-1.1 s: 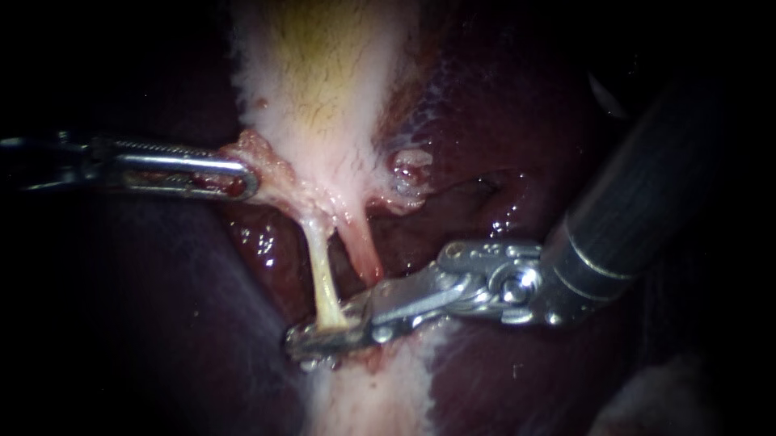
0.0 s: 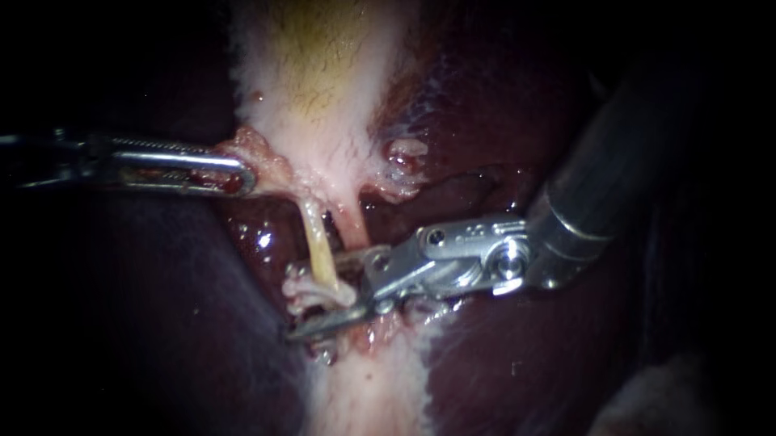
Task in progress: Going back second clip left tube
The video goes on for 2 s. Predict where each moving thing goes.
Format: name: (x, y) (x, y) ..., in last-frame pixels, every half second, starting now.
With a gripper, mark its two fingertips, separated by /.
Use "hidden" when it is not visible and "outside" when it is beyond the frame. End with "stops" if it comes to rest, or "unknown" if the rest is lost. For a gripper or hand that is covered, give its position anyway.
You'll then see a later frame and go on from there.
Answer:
white surgical clip: (319, 292) (326, 286) (329, 288) (329, 288) (336, 288)
yellowish tube (cystic duct): (319, 251) (326, 251) (326, 252) (326, 252) (335, 251)
left gripper: (253, 179)/(249, 171) (255, 180)/(250, 172) (252, 182)/(247, 173) (252, 182)/(247, 173) (269, 187)/(264, 177)
right gripper: (289, 270)/(289, 335) (312, 236)/(299, 311) (418, 216)/(424, 289) (468, 206)/(474, 283) (468, 207)/(475, 286)

